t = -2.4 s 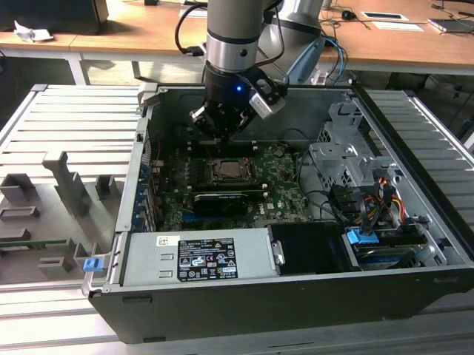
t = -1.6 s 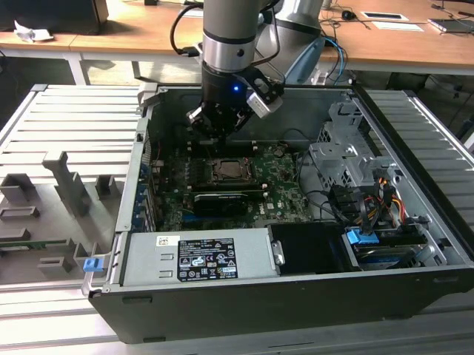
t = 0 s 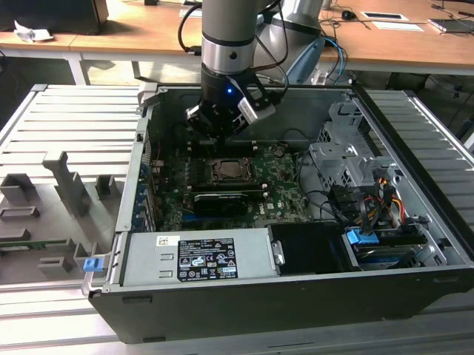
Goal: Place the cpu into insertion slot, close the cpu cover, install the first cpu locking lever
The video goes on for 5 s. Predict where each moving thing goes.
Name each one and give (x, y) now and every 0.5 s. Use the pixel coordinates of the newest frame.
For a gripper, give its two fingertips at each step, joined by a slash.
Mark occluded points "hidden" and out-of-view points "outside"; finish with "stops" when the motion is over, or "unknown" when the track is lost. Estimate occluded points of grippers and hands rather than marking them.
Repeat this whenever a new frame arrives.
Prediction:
gripper: (219, 153)/(219, 153) (219, 153)/(219, 153) (217, 153)/(217, 153) (217, 153)/(217, 153) (215, 153)/(215, 153) (211, 154)/(211, 154) (210, 154)/(210, 154) (210, 154)/(209, 154) (208, 154)/(208, 154) (205, 154)/(205, 154) (202, 154)/(202, 154)

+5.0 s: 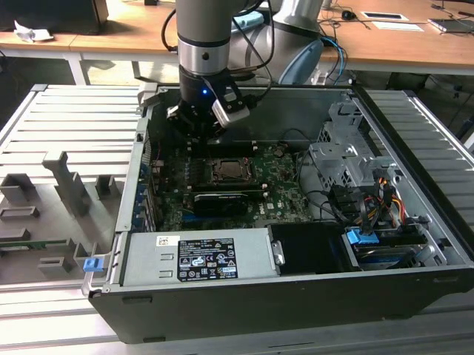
gripper: (202, 154)/(202, 154) (200, 154)/(199, 154) (197, 154)/(197, 154) (195, 153)/(195, 153) (195, 152)/(194, 152) (194, 150)/(194, 150) (194, 148)/(193, 148) stops

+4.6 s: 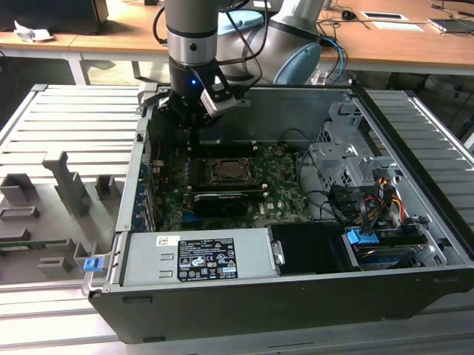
gripper: (194, 145)/(193, 145) (194, 145)/(193, 145) (194, 145)/(194, 145) (195, 144)/(194, 144) (197, 144)/(197, 144) (200, 144)/(200, 144) (202, 144)/(201, 144) (203, 144)/(202, 144) stops

